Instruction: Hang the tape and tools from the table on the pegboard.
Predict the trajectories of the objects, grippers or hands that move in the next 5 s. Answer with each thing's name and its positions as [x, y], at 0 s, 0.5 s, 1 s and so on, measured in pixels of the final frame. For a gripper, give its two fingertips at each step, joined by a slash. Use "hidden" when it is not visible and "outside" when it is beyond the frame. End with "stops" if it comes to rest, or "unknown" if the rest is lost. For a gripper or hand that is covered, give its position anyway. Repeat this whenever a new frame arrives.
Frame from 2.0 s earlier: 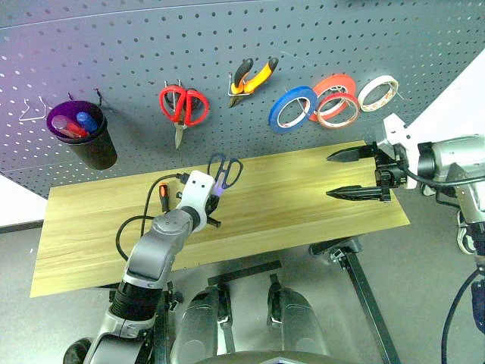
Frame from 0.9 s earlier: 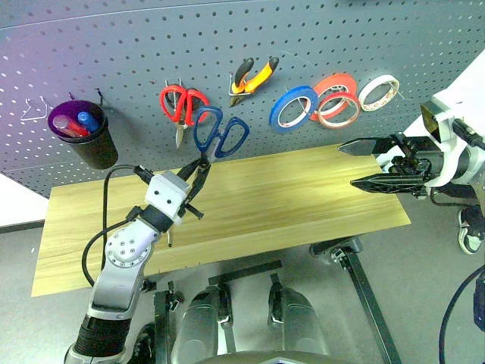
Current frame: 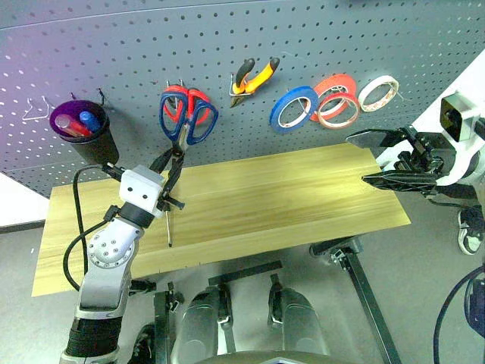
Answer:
left gripper: [175, 148]/[183, 152] [179, 146]/[186, 150] [182, 144]/[190, 148] [186, 141]/[195, 146] [184, 140]/[198, 146] [183, 138]/[202, 145] [178, 138]/[209, 150] [166, 156]/[199, 168] [145, 192]/[182, 196] [140, 191]/[176, 192] [142, 190]/[178, 191]
right gripper: [346, 139]/[361, 178] [344, 137]/[359, 176] [343, 137]/[357, 175] [341, 136]/[354, 175] [339, 136]/[353, 176] [337, 136]/[351, 176] [336, 137]/[350, 176] [334, 137]/[348, 176] [327, 140]/[342, 180] [321, 144]/[335, 185] [319, 150]/[333, 191]

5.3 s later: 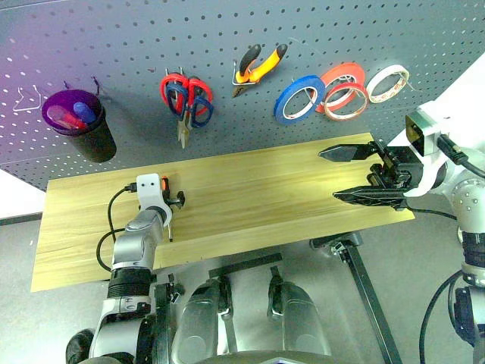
orange and black screwdriver: [168, 209] [168, 209] [168, 205] [166, 209] [164, 202] [166, 177] [155, 148] [134, 99] [115, 44] [94, 22] [66, 23]
left gripper: [145, 190]/[181, 192] [152, 189]/[180, 190] [161, 190]/[172, 191] [160, 196]/[169, 196] [160, 190]/[169, 191] [164, 168]/[173, 170] [150, 140]/[163, 143] [126, 90]/[143, 95] [103, 28]/[125, 31] [80, 0]/[104, 0] [51, 2]/[77, 2]
right gripper: [318, 154]/[333, 194] [320, 155]/[333, 194] [321, 155]/[334, 195] [324, 152]/[336, 191] [327, 148]/[338, 187] [329, 145]/[341, 183] [331, 140]/[343, 175] [334, 133]/[347, 169] [336, 133]/[349, 169] [335, 134]/[348, 171] [336, 137]/[348, 172]

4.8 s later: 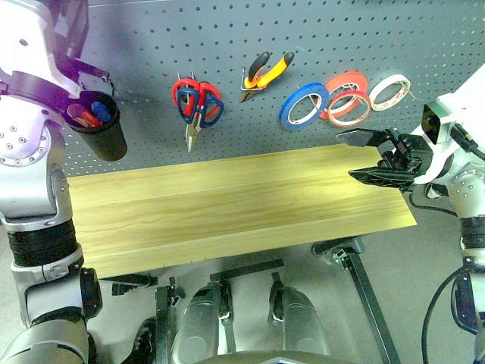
orange and black screwdriver: [73, 20] [64, 29] [61, 39] [60, 41] [62, 43] [65, 57] [70, 74] [90, 106] [99, 107] [101, 107] hidden
left gripper: [58, 0]/[83, 0] [48, 9]/[74, 9] [44, 20]/[68, 20] [43, 20]/[67, 21] [45, 27]/[68, 28] [52, 49]/[73, 49] [50, 58]/[78, 58] [40, 51]/[96, 57] [31, 29]/[92, 33] [60, 5]/[125, 21] [159, 50]/[207, 75]

